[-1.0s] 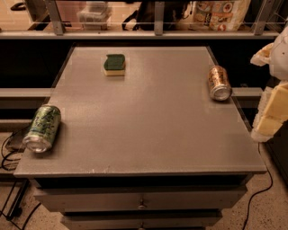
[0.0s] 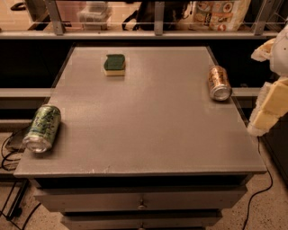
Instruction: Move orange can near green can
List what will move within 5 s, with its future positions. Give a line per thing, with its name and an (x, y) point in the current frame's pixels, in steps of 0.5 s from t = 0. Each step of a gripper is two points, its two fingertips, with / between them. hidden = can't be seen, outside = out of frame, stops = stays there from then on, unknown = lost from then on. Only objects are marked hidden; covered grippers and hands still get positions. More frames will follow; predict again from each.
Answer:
orange can: (219, 83) (219, 83) (219, 83) (219, 83) (219, 83) (219, 83) (219, 83) (218, 83) (213, 82) (211, 74) (202, 54)
robot gripper: (254, 132)/(253, 57) (244, 116)/(256, 50) (232, 103)/(253, 45) (230, 103)/(253, 47) (217, 96)/(247, 47) (205, 91)/(234, 51) (197, 92)/(225, 58) (200, 95)/(225, 66) (204, 95)/(220, 73) (210, 87)/(217, 73) (204, 68)/(211, 53)

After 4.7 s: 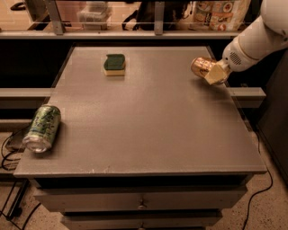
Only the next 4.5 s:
orange can: (209, 70) (199, 46) (183, 43) (164, 50) (144, 56) (117, 77) (105, 95) (103, 109) (100, 112) (91, 126)
robot gripper: (209, 83)/(216, 69) (202, 61)/(209, 45) (187, 59)/(195, 42) (170, 66)/(177, 49) (152, 73)/(159, 55) (125, 94)/(132, 77) (110, 112)/(118, 95) (104, 125)/(112, 108) (96, 127)/(108, 108) (81, 126)/(108, 96)

